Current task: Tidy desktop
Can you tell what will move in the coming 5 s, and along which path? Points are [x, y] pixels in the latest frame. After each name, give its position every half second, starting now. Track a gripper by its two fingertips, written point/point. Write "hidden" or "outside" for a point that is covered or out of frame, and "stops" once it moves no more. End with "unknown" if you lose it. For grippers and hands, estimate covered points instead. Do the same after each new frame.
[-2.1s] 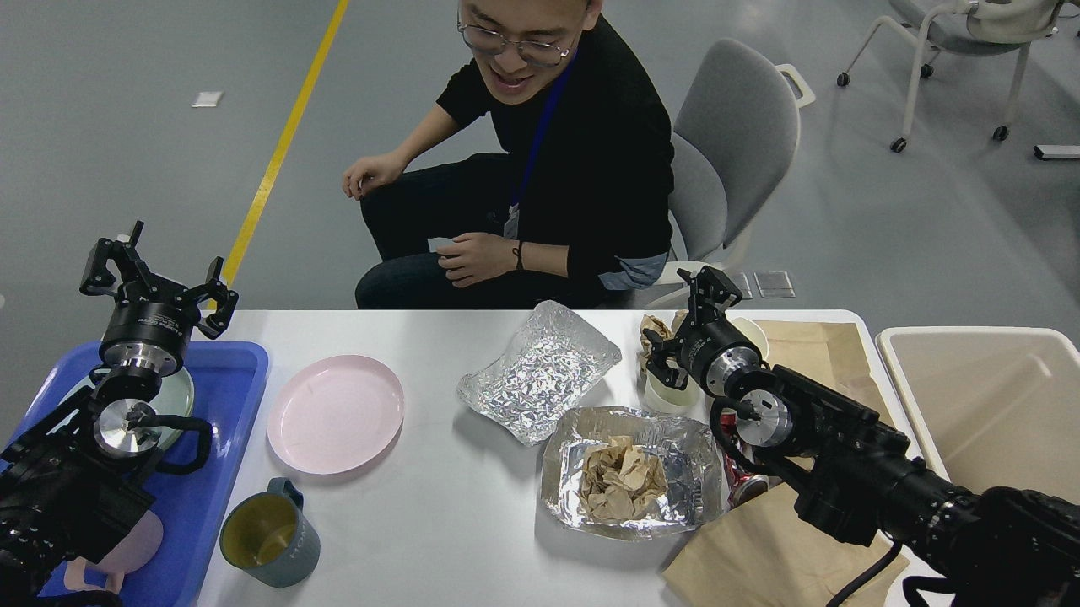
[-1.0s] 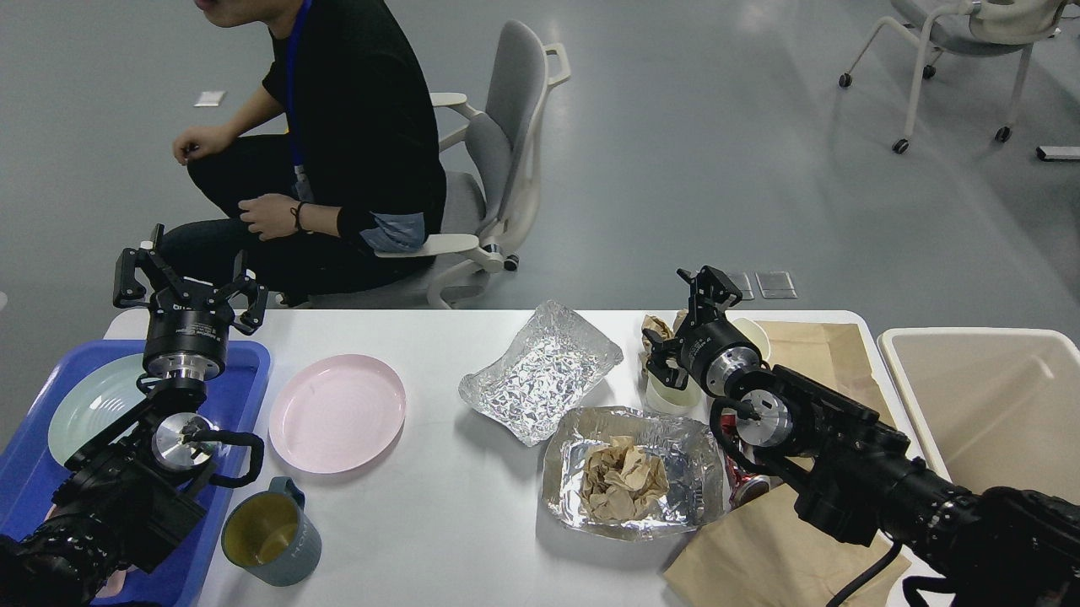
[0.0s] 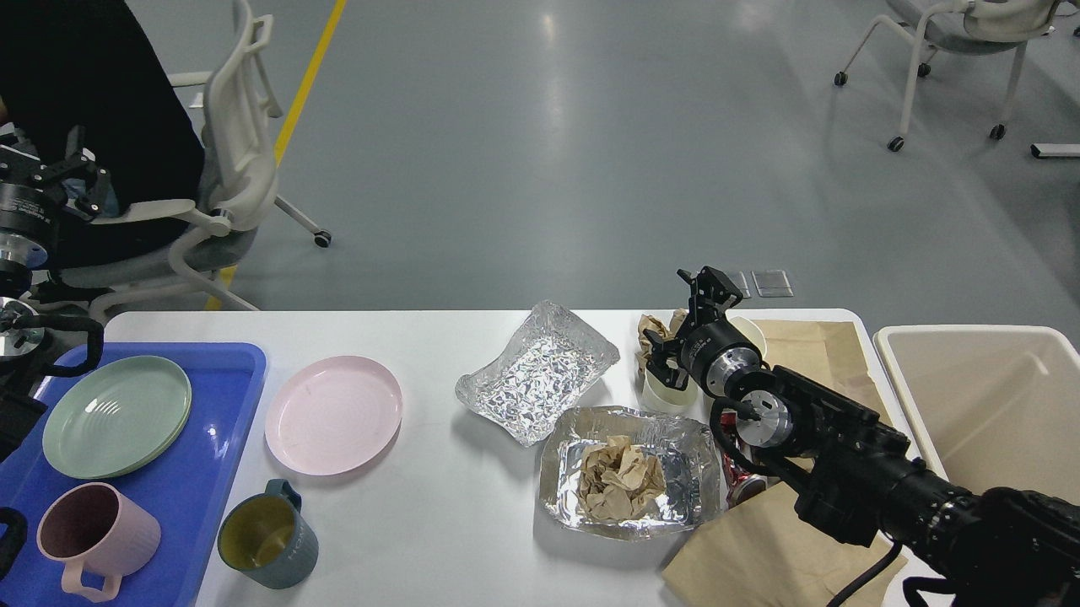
robot's left gripper: outside/[85, 133] [4, 82]/[97, 128] outside/[72, 121] [8, 91]/[99, 138] [37, 66]/[96, 135] [123, 85]/[117, 154] [184, 251]/[132, 296] [223, 321]/[152, 348] [229, 389]/[149, 396] [239, 434]/[158, 440] [256, 468]/[176, 472]

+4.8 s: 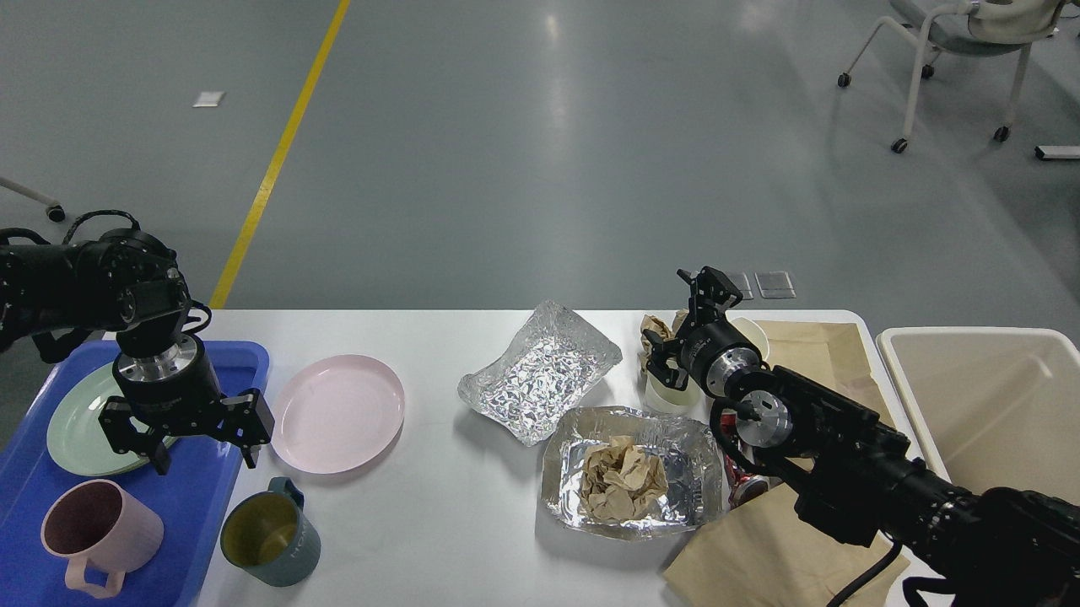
dark teal mug: [270, 536] [270, 536] [264, 543] [262, 545] [262, 545] [262, 545] [262, 545] [275, 545] [309, 494] [232, 408] [125, 380]
robot's left gripper: [249, 459]/[169, 463] [282, 493]/[204, 497] [283, 506]/[206, 508] [278, 497]/[199, 501] [250, 522]/[167, 526] [235, 514]/[152, 516] [253, 525]/[182, 528] [246, 535]/[246, 535] [276, 503]/[276, 503] [208, 389]/[208, 389] [74, 395]/[74, 395]

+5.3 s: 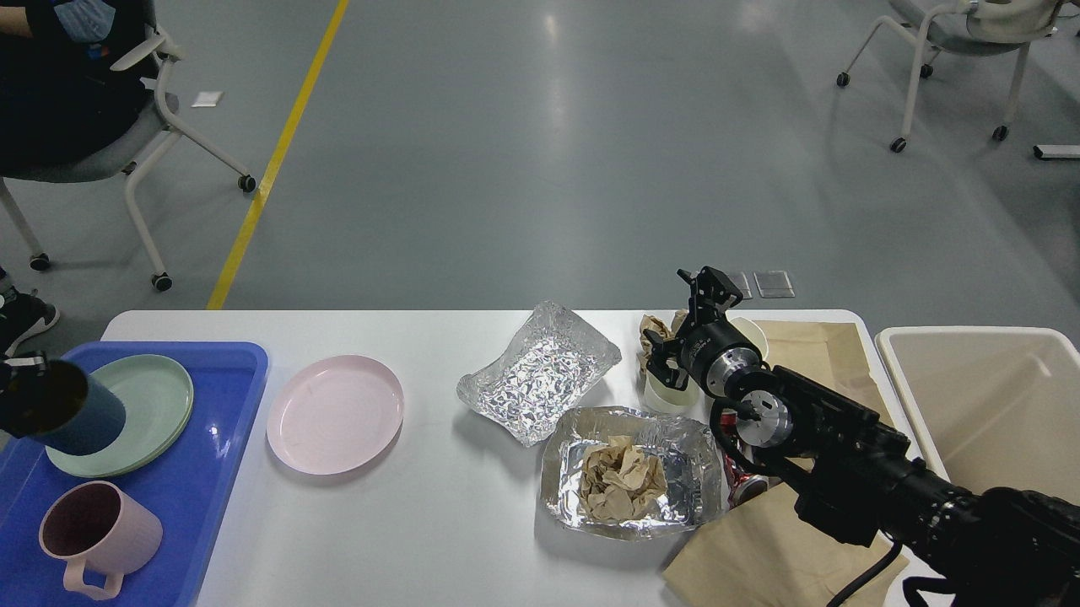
dark teal mug: [71, 408] [34, 461] [20, 502] [19, 521] [22, 530] stops
robot's left gripper: [5, 433]/[5, 433] outside outside outside outside [145, 297]/[60, 311] [290, 324]/[223, 329] [321, 377]/[260, 396] [316, 420]/[257, 441] [305, 428]/[245, 451] [295, 439]/[240, 462]

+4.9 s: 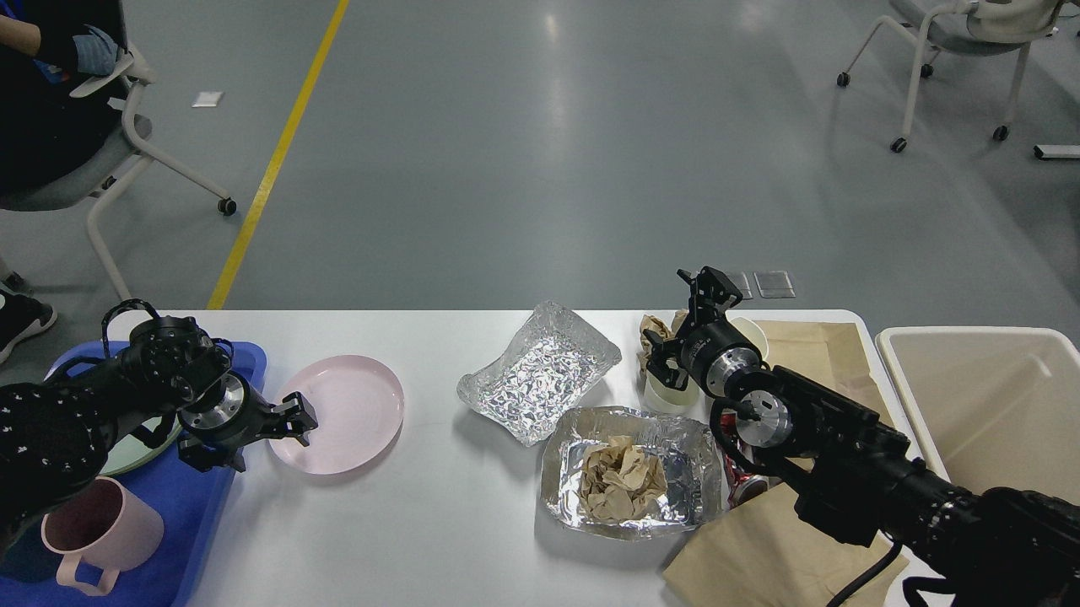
pink plate: [336, 415] [336, 416] [334, 423] [333, 390] [310, 317] [174, 329] [114, 370] [76, 366] [94, 385] [109, 408] [113, 413]
robot's left gripper: [295, 438]/[240, 460] [291, 444]/[257, 459] [282, 472]/[282, 472] [287, 481]/[287, 481] [248, 342]/[248, 342] [88, 377]/[88, 377] [21, 410]/[21, 410] outside [25, 414]/[3, 430] [9, 347]/outside [34, 207]/[25, 271]

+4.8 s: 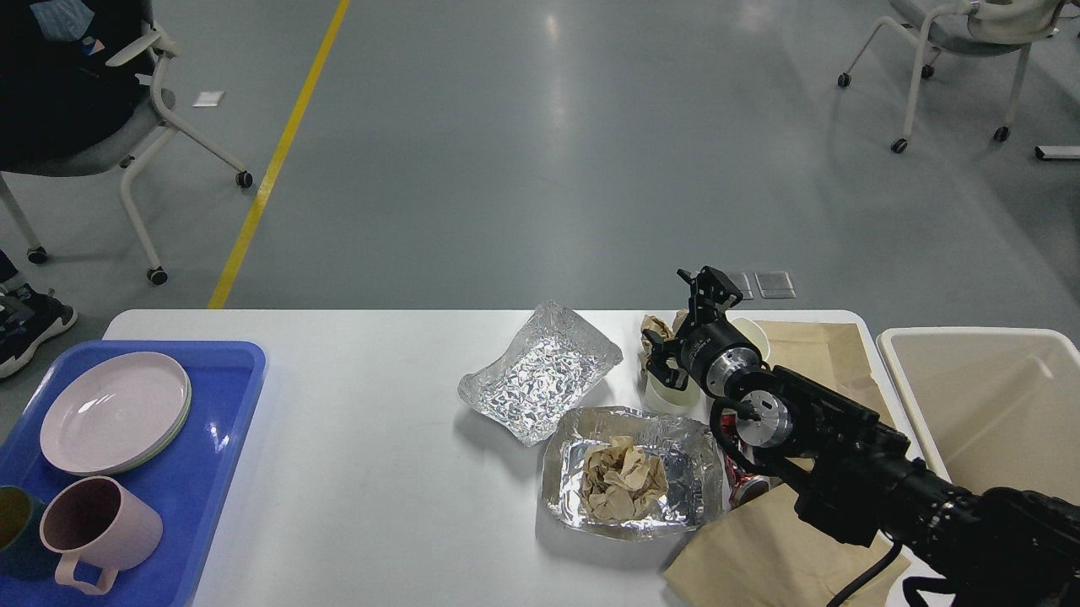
robot's left gripper: [25, 292]/outside outside/[24, 207] [68, 158]/[125, 212] [76, 122]/[135, 178] [99, 118]/[156, 174] [133, 132]/[188, 185] [166, 156]/[216, 208] [186, 172]/[236, 219] [204, 187]/[254, 231] [196, 181]/[248, 224] [196, 181]/[248, 225]

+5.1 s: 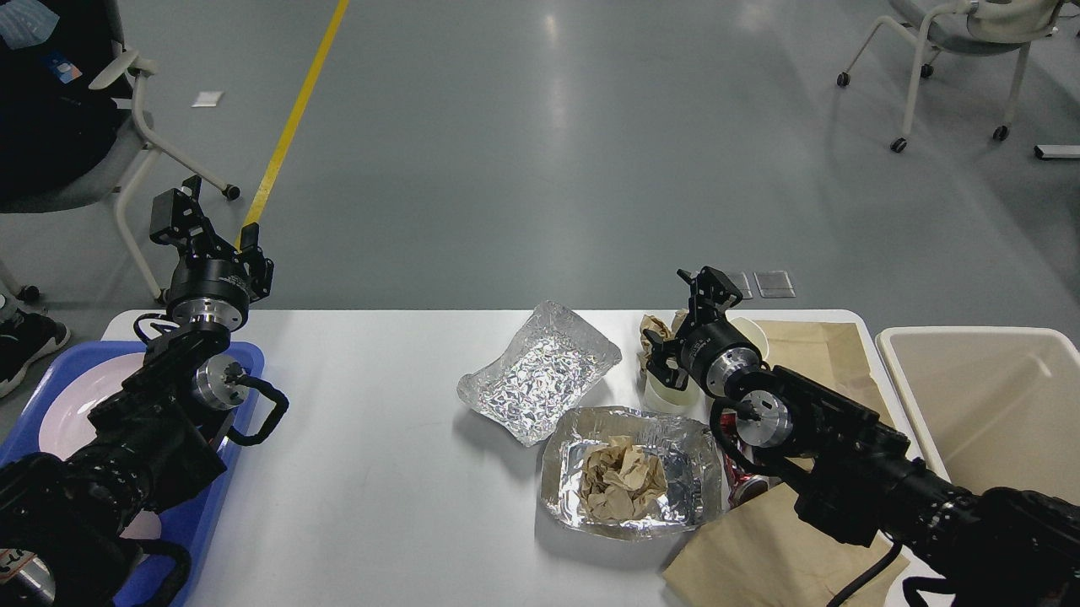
robot's right gripper: [682, 273]/[651, 327] [682, 273]/[651, 327] [683, 272]/[651, 326] [701, 235]/[668, 290] [732, 219]/[697, 274] [767, 217]/[730, 272] [785, 221]/[747, 275] [801, 187]/[761, 243] [749, 215]/[748, 277] [734, 269]/[778, 314] [722, 300]/[793, 308]

